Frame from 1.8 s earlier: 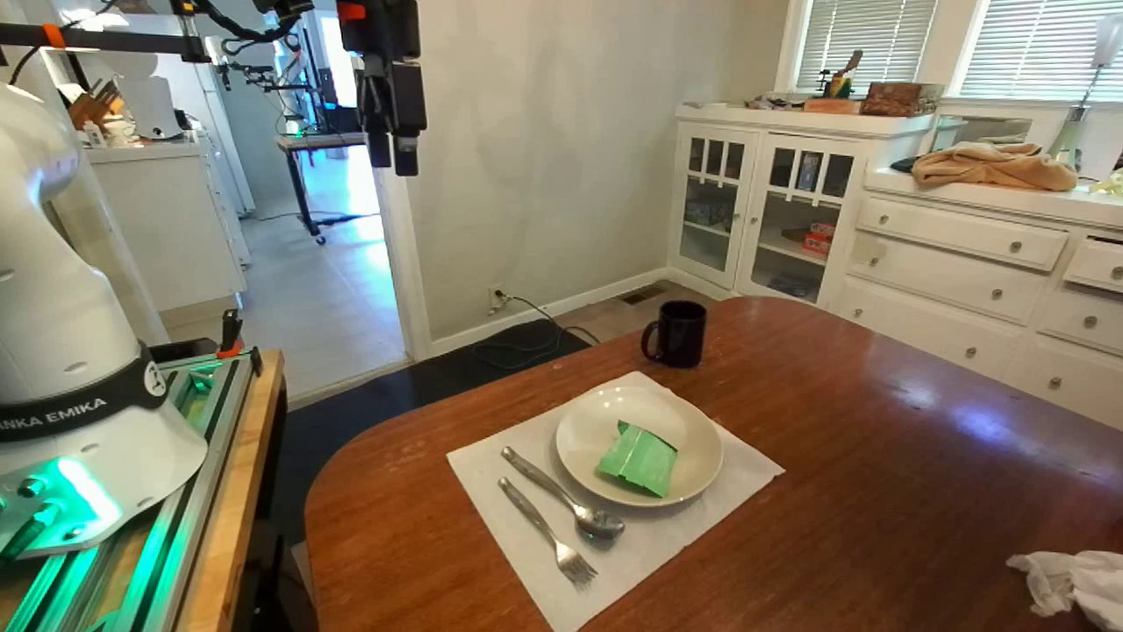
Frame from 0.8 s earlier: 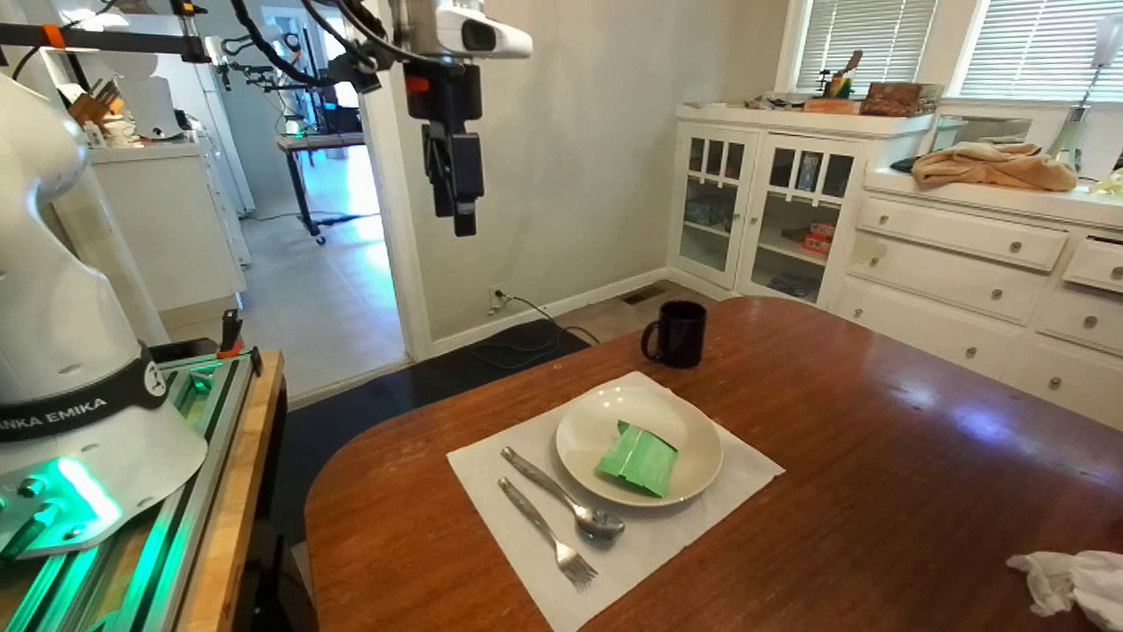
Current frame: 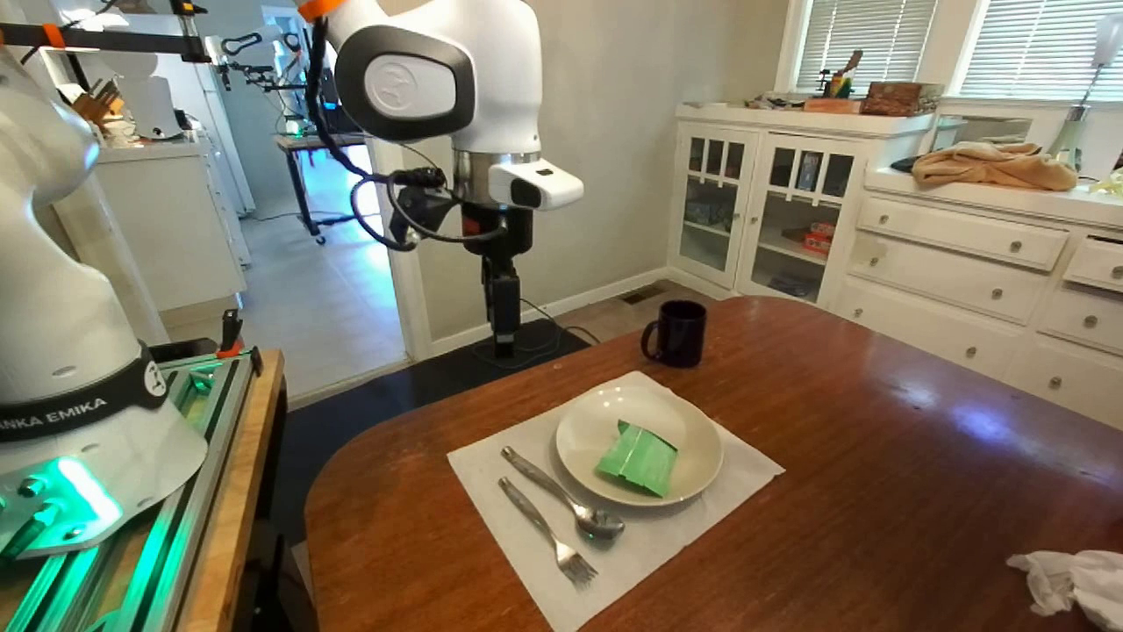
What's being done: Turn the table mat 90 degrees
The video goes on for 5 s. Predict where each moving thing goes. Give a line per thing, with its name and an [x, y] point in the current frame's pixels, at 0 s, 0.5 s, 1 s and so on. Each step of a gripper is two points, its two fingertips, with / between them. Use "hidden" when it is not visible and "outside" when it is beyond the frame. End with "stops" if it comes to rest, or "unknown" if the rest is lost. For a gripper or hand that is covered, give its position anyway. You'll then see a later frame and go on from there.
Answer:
white paper table mat: [609, 490] [609, 490] [609, 490] [609, 490] [609, 490] [609, 490] [609, 490] [609, 492] [611, 500] [613, 512] [617, 526]
cream plate: [639, 446] [639, 446] [639, 446] [639, 446] [639, 446] [639, 446] [639, 446] [639, 447] [637, 453] [633, 461] [631, 469]
green snack packet: [639, 458] [639, 458] [639, 458] [639, 458] [639, 458] [639, 458] [639, 458] [639, 459] [642, 465] [645, 472] [649, 478]
metal spoon: [567, 499] [567, 499] [567, 499] [567, 499] [567, 499] [567, 499] [567, 499] [569, 502] [577, 516] [589, 536] [608, 556]
metal fork: [549, 534] [549, 534] [549, 534] [549, 534] [549, 534] [549, 534] [549, 534] [553, 538] [570, 557] [595, 581] [625, 601]
gripper: [505, 357]/[496, 323] [503, 381]/[496, 345] [486, 424]/[484, 387] [479, 453]/[479, 437] [487, 458]/[487, 457] [479, 457]/[479, 456] [481, 456]/[481, 456] [481, 463]/[481, 462] [477, 490]/[477, 489] [473, 527]/[473, 526] [485, 571]/[486, 571]

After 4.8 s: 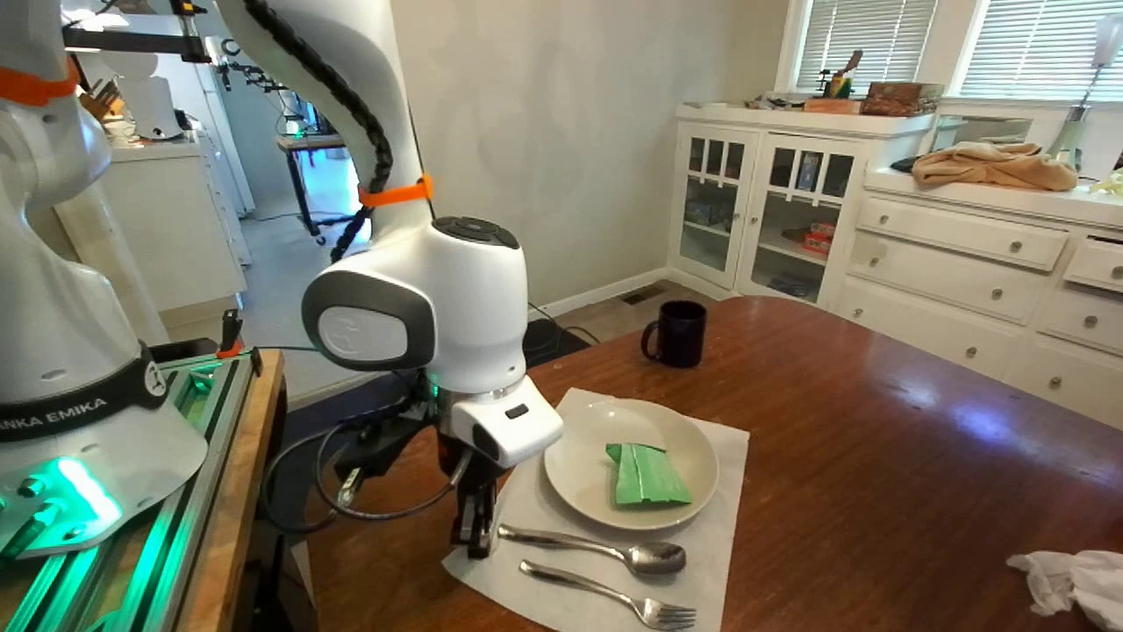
white paper table mat: [614, 521] [622, 533] [638, 542] [656, 550] stops
cream plate: [630, 465] [632, 473] [634, 481] [639, 491] stops
green snack packet: [648, 476] [652, 482] [660, 488] stops
metal spoon: [598, 548] [623, 567] [652, 580] [684, 588] stops
metal fork: [611, 593] [647, 611] [689, 621] [730, 622] [744, 621] stops
gripper: [479, 552]/[479, 551] [501, 598]/[501, 597] outside outside outside [540, 574]/[540, 574] [503, 448]/[503, 448] [508, 411]/[508, 410] [525, 433]/[525, 433] [530, 459]/[530, 458] [532, 459]/[532, 459]

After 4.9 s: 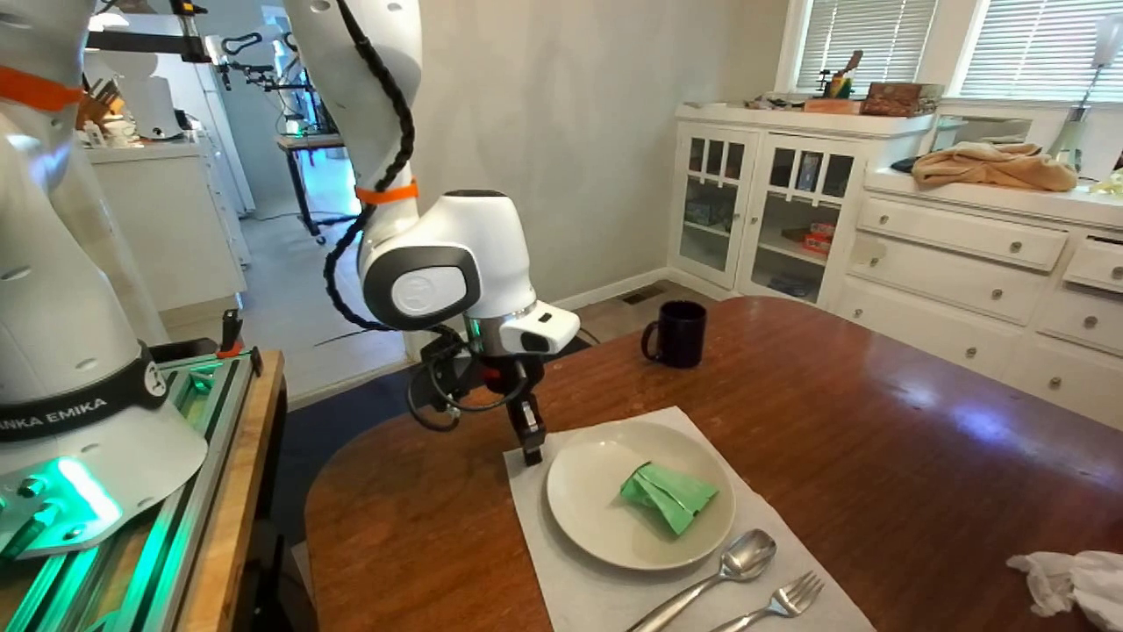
white paper table mat: [663, 553] [640, 548] [618, 542] [606, 539] [594, 535] [588, 534] [586, 534] [584, 534] stops
cream plate: [642, 495] [617, 494] [591, 493] [583, 489] [574, 485] [569, 483] [566, 484] [563, 485] stops
green snack packet: [670, 495] [646, 492] [621, 488] [612, 485] [602, 482] [597, 481] [595, 481] [593, 481] stops
metal spoon: [697, 590] [682, 581] [667, 572] [650, 570] [633, 568] [626, 567] [625, 566] [625, 565] [625, 565] [625, 565] [611, 563]
metal fork: [744, 621] [728, 607] [712, 593] [693, 594] [674, 595] [666, 594] [666, 593] [665, 592] [665, 592] [665, 592] [651, 589]
gripper: [533, 459]/[533, 459] [511, 469]/[511, 469] [473, 480]/[473, 480] [472, 476]/[471, 476] [468, 462]/[467, 462] [464, 459]/[463, 458] [462, 461]/[462, 461] [457, 473]/[457, 473] [456, 476]/[456, 475] [456, 475]/[456, 474] [455, 465]/[454, 464]

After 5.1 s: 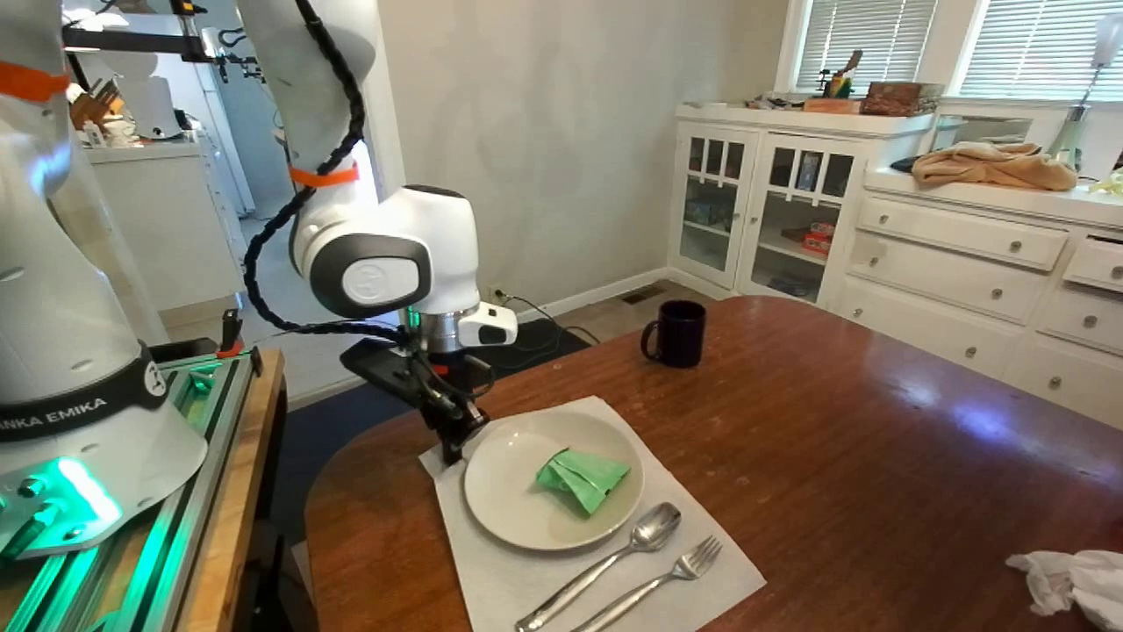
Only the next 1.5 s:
gripper: [454, 458]/[453, 458] [450, 457]/[439, 451] [437, 466]/[406, 438] [403, 467]/[389, 411]

